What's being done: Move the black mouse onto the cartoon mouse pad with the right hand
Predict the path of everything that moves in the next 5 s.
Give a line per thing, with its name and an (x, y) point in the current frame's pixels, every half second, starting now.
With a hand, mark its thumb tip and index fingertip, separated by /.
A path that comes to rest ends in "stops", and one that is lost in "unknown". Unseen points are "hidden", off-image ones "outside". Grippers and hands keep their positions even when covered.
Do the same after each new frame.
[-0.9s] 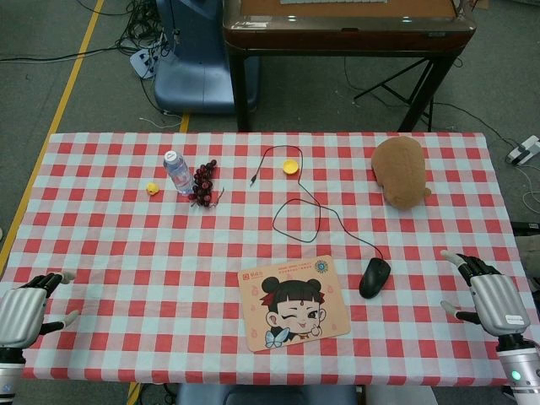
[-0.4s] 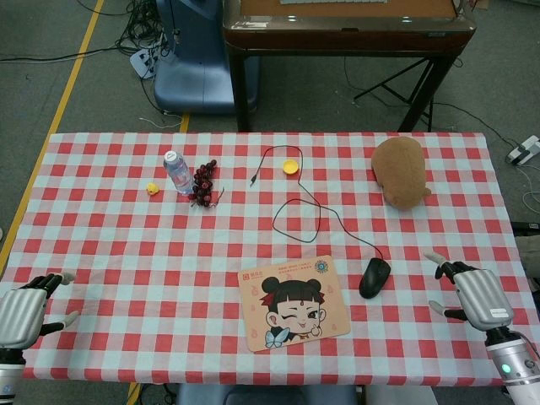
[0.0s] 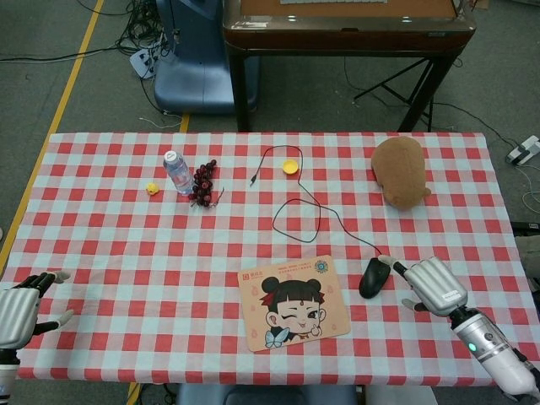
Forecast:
black wired mouse: (375, 278) (375, 278) (375, 278) (375, 278) (377, 279) (371, 274) (348, 272) (316, 283) (305, 296) (300, 301) (299, 304)
left robot hand: (72, 311)/(69, 275) (68, 311)/(65, 274) (68, 311)/(64, 275) (67, 312)/(63, 276) (67, 312)/(62, 277) (64, 311)/(60, 275) (59, 308)/(52, 273) (51, 307)/(45, 273) stops
right robot hand: (402, 300)/(379, 257) (392, 298)/(363, 260) (389, 295)/(361, 261) (386, 294)/(362, 266) (385, 292)/(364, 271) (382, 288)/(359, 267) (361, 284)/(335, 268) (323, 300)/(300, 284) (313, 314)/(292, 300) (306, 320)/(286, 307) (304, 323)/(283, 310)

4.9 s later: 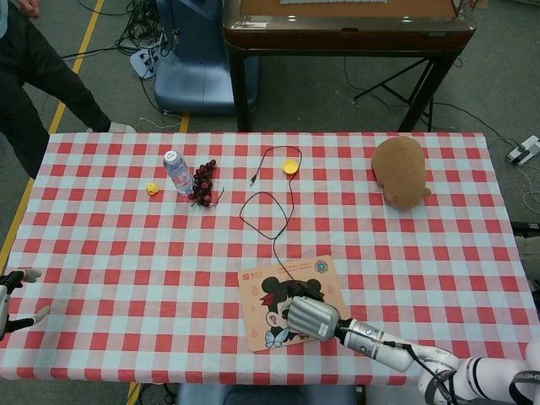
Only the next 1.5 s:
left robot hand: (49, 307)/(41, 273) (49, 308)/(41, 274) (51, 309)/(44, 276) (62, 311)/(56, 278)
right robot hand: (303, 323)/(283, 311) (309, 323)/(283, 302) (328, 322)/(299, 291) (384, 317)/(359, 273)

